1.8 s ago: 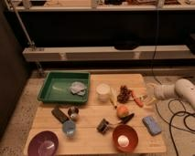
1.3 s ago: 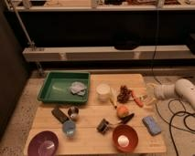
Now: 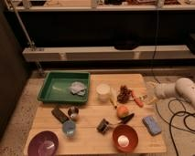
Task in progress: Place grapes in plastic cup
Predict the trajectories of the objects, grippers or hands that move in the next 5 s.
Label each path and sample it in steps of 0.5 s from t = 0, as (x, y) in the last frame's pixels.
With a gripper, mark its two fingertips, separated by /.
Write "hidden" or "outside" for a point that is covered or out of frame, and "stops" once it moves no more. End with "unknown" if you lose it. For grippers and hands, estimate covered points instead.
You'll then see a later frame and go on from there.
bunch of red grapes: (124, 95) (124, 95) (124, 95) (124, 95) (124, 95) (124, 95) (124, 95) (124, 95) (124, 95) (125, 93) (127, 90)
robot's right gripper: (145, 101)/(146, 83) (148, 93)/(147, 74) (148, 93)/(145, 74) (143, 96)/(133, 78) (140, 101)/(129, 85) (134, 100)/(124, 84) (132, 100)/(123, 84) (130, 99)/(123, 83) (127, 99)/(122, 87) (125, 94)/(124, 92) (128, 89)/(128, 88)

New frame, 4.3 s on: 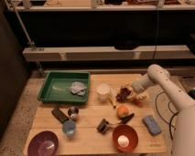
bunch of red grapes: (123, 95) (126, 91) (129, 86) (126, 81) (115, 90) (106, 98) (102, 101) (85, 114) (66, 137) (57, 143) (59, 129)
robot's right gripper: (126, 96)/(123, 90) (126, 92)/(126, 91) (131, 81)/(130, 80) (129, 76)/(128, 74) (117, 87)/(117, 86) (111, 94)/(110, 93) (110, 95)/(109, 93) (92, 108)/(91, 106) (69, 131)/(68, 130) (60, 137)/(58, 136) (63, 122)/(61, 121)

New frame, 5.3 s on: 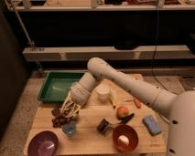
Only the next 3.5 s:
bunch of red grapes: (62, 120) (65, 122) (68, 123) (69, 125) (69, 127) (69, 128) (70, 129) (74, 134)
robot's right gripper: (65, 115)/(63, 114) (66, 116)/(65, 115) (69, 118)/(68, 117) (70, 120)/(68, 119) (70, 121)/(69, 120) (71, 124)/(66, 122) (80, 128)/(62, 119) (81, 130)/(59, 119)

